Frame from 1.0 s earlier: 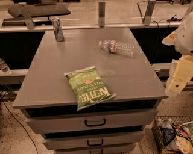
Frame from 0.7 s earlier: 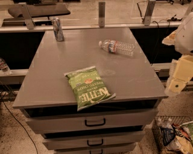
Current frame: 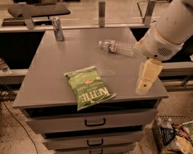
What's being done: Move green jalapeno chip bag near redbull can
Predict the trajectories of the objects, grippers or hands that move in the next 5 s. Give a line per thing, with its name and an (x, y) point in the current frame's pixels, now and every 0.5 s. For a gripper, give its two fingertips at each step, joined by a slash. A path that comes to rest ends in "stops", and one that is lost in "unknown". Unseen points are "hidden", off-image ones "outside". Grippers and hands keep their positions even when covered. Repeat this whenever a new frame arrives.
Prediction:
green jalapeno chip bag: (88, 87) (88, 87) (88, 87) (88, 87) (88, 87) (88, 86) (87, 83) (87, 81) (79, 74) (78, 64) (77, 56)
robot gripper with yellow fingers: (141, 93)/(135, 47) (124, 97)/(119, 55) (113, 102)/(110, 62) (108, 98)/(106, 71) (104, 94)/(103, 80) (101, 90)/(100, 85) (100, 86)/(100, 82) (100, 81)/(100, 78) (91, 72)/(90, 70) (87, 61)/(86, 59) (85, 54)/(84, 52)

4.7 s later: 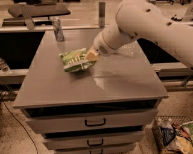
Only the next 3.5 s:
green jalapeno chip bag: (78, 60) (77, 54) (77, 48) (76, 43) (73, 40) (71, 40) (71, 41) (71, 42)
robot gripper with yellow fingers: (85, 58)/(85, 56) (84, 52)/(84, 50) (83, 46)/(83, 44) (81, 40)/(81, 39) (79, 37)/(78, 35) (76, 38)/(76, 36) (73, 42)/(76, 35) (71, 46)/(77, 33)

